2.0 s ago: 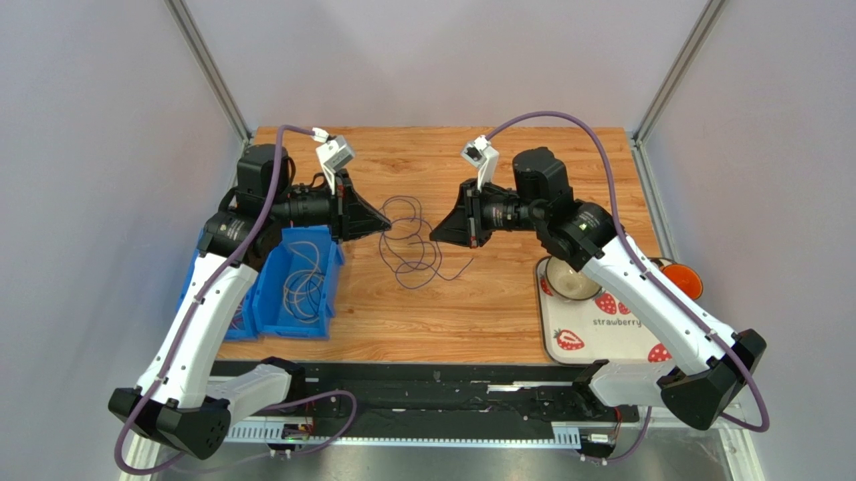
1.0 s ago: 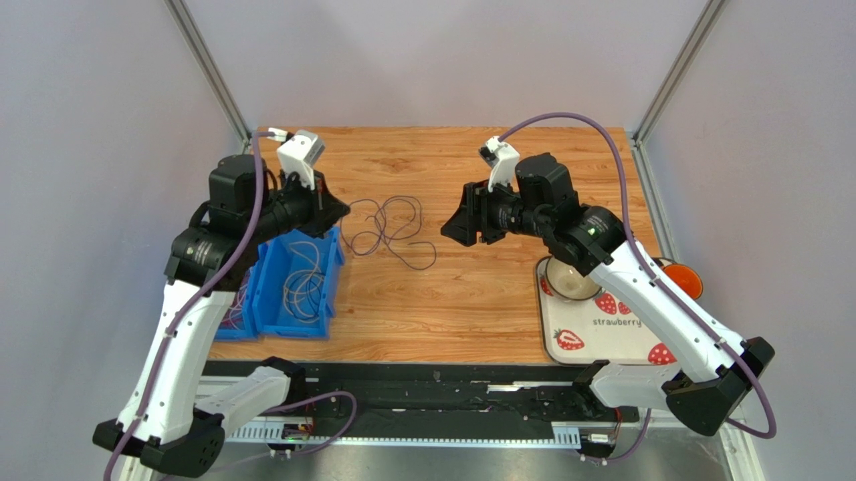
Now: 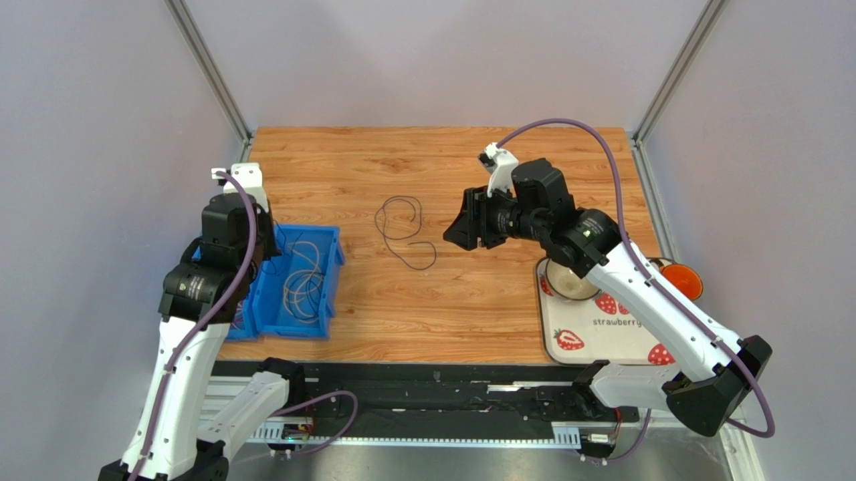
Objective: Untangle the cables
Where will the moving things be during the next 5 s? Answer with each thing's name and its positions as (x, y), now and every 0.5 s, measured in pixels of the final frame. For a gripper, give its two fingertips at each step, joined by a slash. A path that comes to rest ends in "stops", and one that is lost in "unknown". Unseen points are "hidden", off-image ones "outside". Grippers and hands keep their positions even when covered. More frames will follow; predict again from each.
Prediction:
thin dark blue cable: (284, 257) (301, 278) (305, 283) stops
robot's left gripper: (263, 231)/(263, 231) (252, 234)/(291, 230) (300, 230)/(326, 230) (339, 224)/(360, 224) (359, 215)/(378, 213) (370, 218)/(387, 216) (371, 227)/(386, 223) (376, 235)/(391, 231) (383, 232)/(385, 231) (391, 231)/(391, 231) (380, 205)/(380, 205)
robot's right gripper: (446, 234)/(462, 229) (446, 236)/(462, 231) (446, 249)/(460, 245) (456, 281)/(468, 280) (468, 307)/(480, 306) (474, 319)/(486, 317) (462, 310)/(472, 308) (457, 305)/(467, 304) stops

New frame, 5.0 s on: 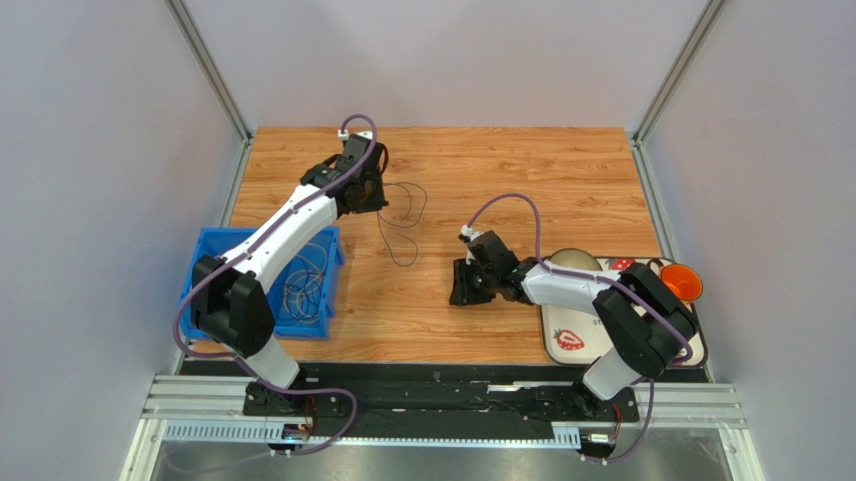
thin dark purple cable: (401, 220) (373, 206) hidden (308, 251) (309, 265) (306, 277) (302, 285) (302, 285) (302, 285) (302, 285) hidden
robot's left gripper: (378, 205)/(378, 205) (345, 192)/(345, 192) (268, 206)/(268, 206) (252, 212)/(252, 212) (256, 232)/(256, 232) (269, 254)/(269, 254) (286, 269)/(286, 269) (256, 267)/(289, 256) (286, 248)/(321, 242) (337, 248)/(368, 254) (325, 251)/(362, 259)
robot's right gripper: (451, 302)/(461, 300) (451, 301)/(460, 300) (451, 301)/(460, 300) (450, 300)/(459, 299) (450, 300)/(459, 299) (450, 300)/(459, 299) (450, 300)/(459, 299) (450, 300)/(459, 299) (451, 301)/(461, 299) (462, 309)/(478, 303) (477, 252)/(516, 247)

